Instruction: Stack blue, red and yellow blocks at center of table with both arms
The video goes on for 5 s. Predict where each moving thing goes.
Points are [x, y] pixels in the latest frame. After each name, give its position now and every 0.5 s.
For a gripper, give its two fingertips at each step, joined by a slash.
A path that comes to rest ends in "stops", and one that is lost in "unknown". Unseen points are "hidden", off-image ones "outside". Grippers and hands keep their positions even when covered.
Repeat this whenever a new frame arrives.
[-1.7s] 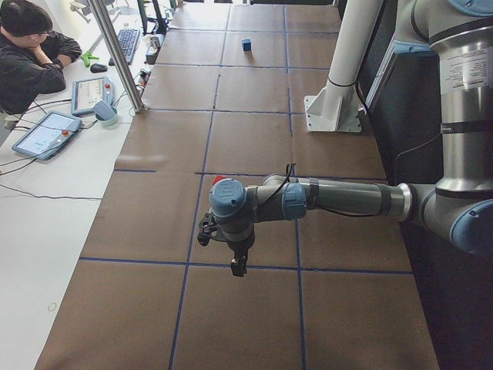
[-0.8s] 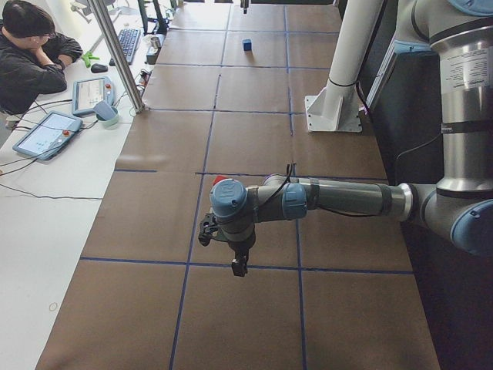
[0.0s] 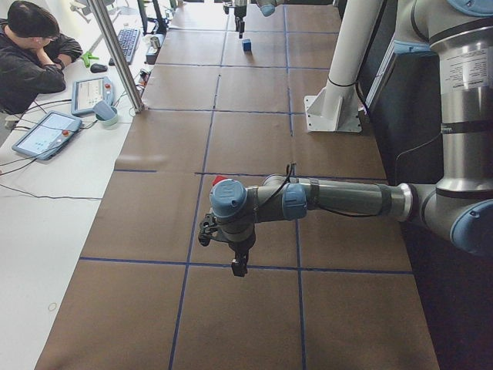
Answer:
blue block: [246, 45] [246, 45] [246, 45] [245, 44] [242, 52] [238, 77] [236, 98] [239, 108] stops
robot's left gripper: [245, 271]/[251, 244] [245, 271]/[251, 244] [245, 272]/[251, 244] [245, 271]/[251, 244] [245, 271]/[251, 243] [245, 271]/[251, 243] [245, 271]/[251, 243] [245, 271]/[251, 243] [245, 271]/[251, 243] [243, 268]/[249, 241] [221, 254]/[232, 229]
robot's right gripper: [239, 38]/[236, 32] [242, 45]/[239, 38] [245, 49]/[242, 43] [244, 49]/[242, 45] [237, 56]/[235, 52] [234, 83]/[234, 78] [234, 108]/[236, 102] [236, 113]/[238, 107] [234, 112]/[236, 101] [214, 83]/[216, 73] [207, 43]/[207, 35]

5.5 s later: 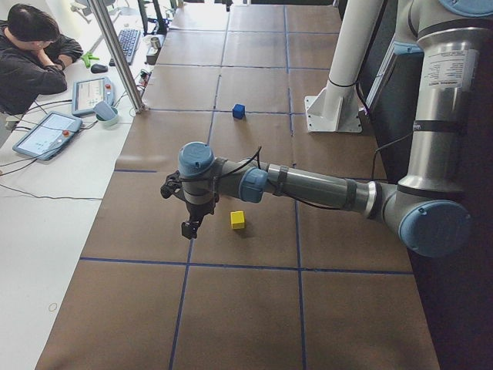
red block: hidden hidden hidden [220, 184] [220, 184] [220, 184] [219, 177] [218, 166] [218, 147] [225, 119] [235, 104]
robot's left gripper: [195, 236]/[211, 214] [198, 217]/[213, 198] [216, 194]/[227, 177] [224, 188]/[232, 172] [221, 189]/[229, 173] [221, 192]/[228, 176] [220, 191]/[227, 176] [220, 181]/[225, 172] [216, 155]/[219, 145] [224, 125]/[227, 117] [235, 109]/[239, 102]
robot's right gripper: [225, 13]/[221, 5] [247, 2]/outside [249, 1]/outside stops

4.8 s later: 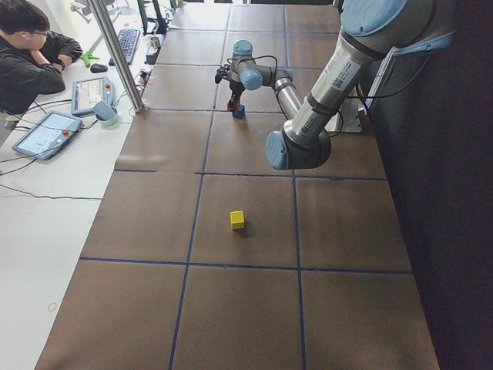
robot's left gripper: [232, 112]/[236, 105] [236, 108]/[240, 102] [237, 110]/[240, 103] [238, 110]/[241, 104] [238, 110]/[242, 103] [238, 109]/[242, 102] [232, 106]/[238, 94] [222, 116]/[230, 103] [223, 164]/[229, 147] [238, 205]/[238, 185] [238, 224]/[236, 203]

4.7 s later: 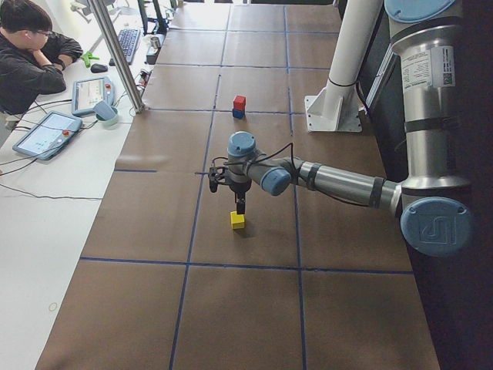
yellow block: [237, 220] [237, 220] [237, 220] [237, 220] [237, 221] [235, 210] [230, 178] [224, 145] [230, 113] [237, 92] [236, 92]
robot's left gripper: [239, 214]/[238, 193] [238, 227]/[236, 206] [239, 228]/[237, 207] [239, 230]/[238, 210] [238, 231]/[237, 212] [239, 227]/[239, 216] [232, 198]/[233, 188] [224, 139]/[227, 129] [235, 110]/[238, 102] [235, 100]/[238, 93] [234, 100]/[237, 93]

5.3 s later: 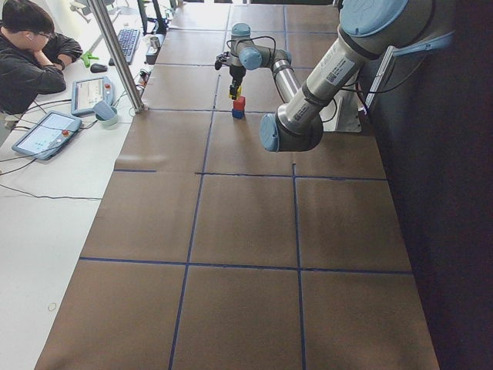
robot's left gripper: [234, 100]/[237, 94] [236, 102]/[239, 96] [238, 102]/[241, 96] [238, 102]/[241, 95] [238, 102]/[241, 95] [238, 102]/[241, 95] [238, 102]/[241, 95] [237, 102]/[241, 95] [234, 97]/[239, 86] [224, 108]/[232, 96] [205, 155]/[215, 138]

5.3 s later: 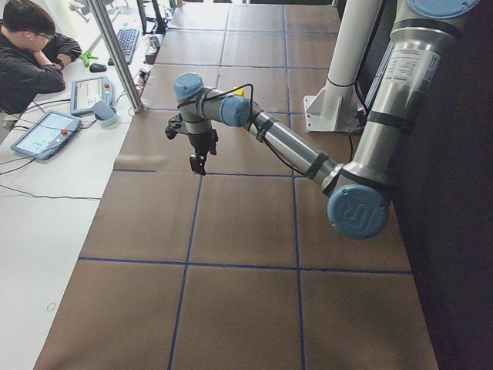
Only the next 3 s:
robot's left gripper: [208, 198]/[218, 178] [228, 249]/[236, 223] [236, 271]/[241, 243] stops

